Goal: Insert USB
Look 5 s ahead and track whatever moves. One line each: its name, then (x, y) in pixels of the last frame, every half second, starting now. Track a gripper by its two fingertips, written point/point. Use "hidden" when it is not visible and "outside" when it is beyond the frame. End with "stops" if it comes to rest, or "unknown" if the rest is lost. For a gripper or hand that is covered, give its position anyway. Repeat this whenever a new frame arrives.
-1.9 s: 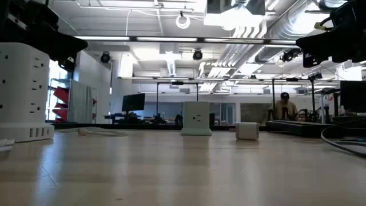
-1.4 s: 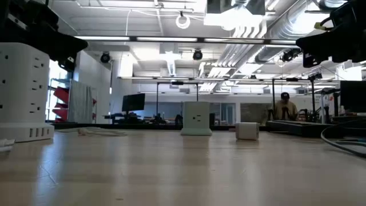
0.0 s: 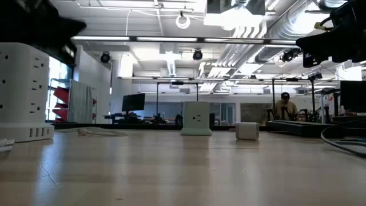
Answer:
white USB cable: (93, 132) (93, 132) (93, 132) (91, 131) (91, 130) (100, 129) (109, 127) (124, 117) (144, 101) (156, 92) (157, 92)
robot's left gripper: (87, 25)/(87, 25) (110, 33)/(109, 32) (105, 113)/(100, 113) (81, 120)/(72, 121) (90, 125)/(81, 126) (84, 129)/(74, 129) (92, 130)/(92, 130) (157, 90)/(157, 90) (173, 48)/(173, 48) (176, 26)/(176, 26) (177, 31)/(177, 31)
robot's right gripper: (297, 44)/(297, 44) (297, 44)/(297, 44) (297, 44)/(297, 44) (297, 44)/(297, 44) (297, 44)/(297, 44) (297, 44)/(297, 44) (297, 44)/(297, 44) (297, 44)/(297, 44) (297, 44)/(297, 44) (287, 28)/(287, 28) (270, 39)/(270, 39)

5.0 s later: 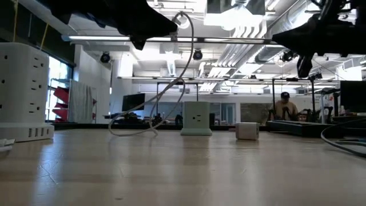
robot's left gripper: (177, 31)/(177, 31) (177, 32)/(177, 32) (176, 31)/(176, 31) (175, 30)/(175, 29) (172, 38)/(172, 38) (170, 43)/(170, 42) (165, 56)/(166, 54) (173, 54)/(173, 52) (174, 51)/(174, 51) (173, 52)/(173, 52) (175, 47)/(175, 47)
robot's right gripper: (270, 39)/(270, 39) (259, 47)/(259, 47) (264, 16)/(264, 16) outside (161, 15)/(162, 25) (165, 32)/(165, 32) (166, 21)/(166, 21) (167, 24)/(167, 24) (168, 27)/(168, 27) (170, 31)/(170, 31) (173, 40)/(175, 45)

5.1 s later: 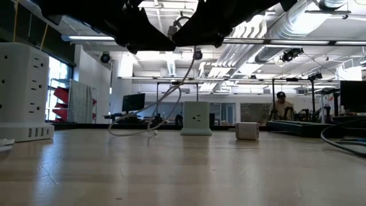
white USB cable: (157, 94) (158, 93) (168, 97) (186, 111) (185, 109) (186, 109) (186, 111) (187, 113) (187, 113) (187, 113) (186, 107)
robot's left gripper: (175, 48)/(175, 48) (175, 48)/(175, 48) (159, 73)/(159, 74) (152, 77)/(153, 78) (148, 72)/(149, 72) (140, 60)/(140, 60) (125, 30)/(125, 30) (112, 31)/(113, 31) stops
robot's right gripper: (173, 40)/(175, 44) (170, 34)/(171, 37) (181, 46)/(181, 46) (204, 86)/(204, 86) (195, 85)/(195, 85) (199, 89)/(199, 89) (203, 90)/(203, 90) (202, 95)/(202, 95) (201, 96)/(201, 96) (202, 101)/(202, 101) (202, 85)/(202, 85)

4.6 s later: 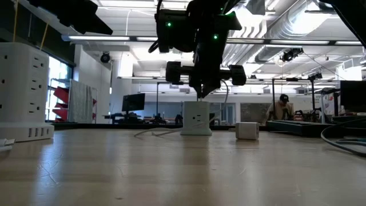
white USB cable: (186, 113) (182, 104) (163, 89) (143, 89) (137, 90) (137, 92) (129, 91) (122, 91) (120, 91) (117, 93) (116, 94)
robot's left gripper: (112, 31)/(112, 31) (111, 29)/(112, 29) (110, 38)/(110, 38) (113, 43)/(113, 44) (127, 31)/(126, 30) (130, 27)/(129, 26) (131, 35)/(131, 34) (132, 45)/(132, 45) (132, 46)/(132, 46) (126, 49)/(126, 49) (125, 51)/(125, 51)
robot's right gripper: (202, 101)/(202, 101) (197, 77)/(197, 77) (174, 46)/(174, 46) (123, 8)/(123, 8) (118, 9)/(118, 9) (125, 19)/(125, 19) (138, 32)/(140, 33) (131, 28)/(147, 37) (128, 34)/(141, 44) (122, 41)/(130, 50) (120, 38)/(128, 47)

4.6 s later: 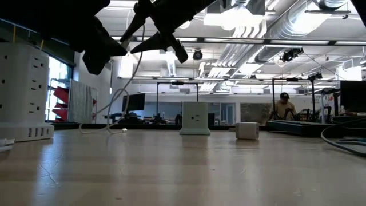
white USB cable: (116, 93) (116, 94) (116, 96) (117, 97) (128, 95) (128, 93) (129, 92) (131, 93) (131, 94) (130, 93) (125, 87)
robot's left gripper: (125, 50)/(125, 50) (124, 50)/(124, 50) (125, 53)/(125, 53) (128, 54)/(129, 56) (142, 64)/(144, 67) (153, 73)/(154, 75) (161, 64)/(160, 62) (162, 61)/(162, 61) (162, 64)/(162, 64) (161, 63)/(159, 62) (163, 57)/(160, 55)
robot's right gripper: (123, 43)/(131, 52) (120, 39)/(128, 49) (123, 45)/(126, 49) (131, 51)/(131, 51) (149, 47)/(149, 47) (156, 50)/(156, 50) (154, 47)/(155, 47) (159, 51)/(159, 51) (158, 51)/(158, 51) (154, 45)/(154, 45) (145, 32)/(145, 32)

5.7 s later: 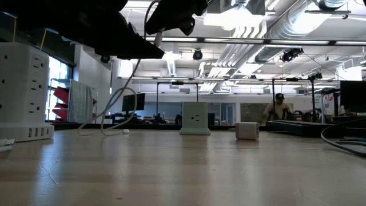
white USB cable: (124, 85) (120, 93) (113, 98) (110, 96) (110, 94) (110, 92) (121, 96) (134, 103) (145, 109) (149, 111) (150, 112)
robot's left gripper: (163, 54)/(162, 54) (161, 73)/(161, 72) (152, 96)/(152, 96) (156, 86)/(157, 86) (159, 81)/(159, 81) (160, 75)/(161, 74) (157, 78)/(159, 78) (147, 80)/(149, 81) (147, 79)/(149, 80) stops
robot's right gripper: (147, 32)/(147, 32) (156, 35)/(162, 39) (170, 69)/(182, 75) (155, 67)/(167, 78) (154, 64)/(165, 75) (154, 65)/(161, 72) (163, 61)/(164, 61) (201, 86)/(201, 86) (200, 91)/(200, 91) (200, 96)/(200, 96) (202, 97)/(202, 97)

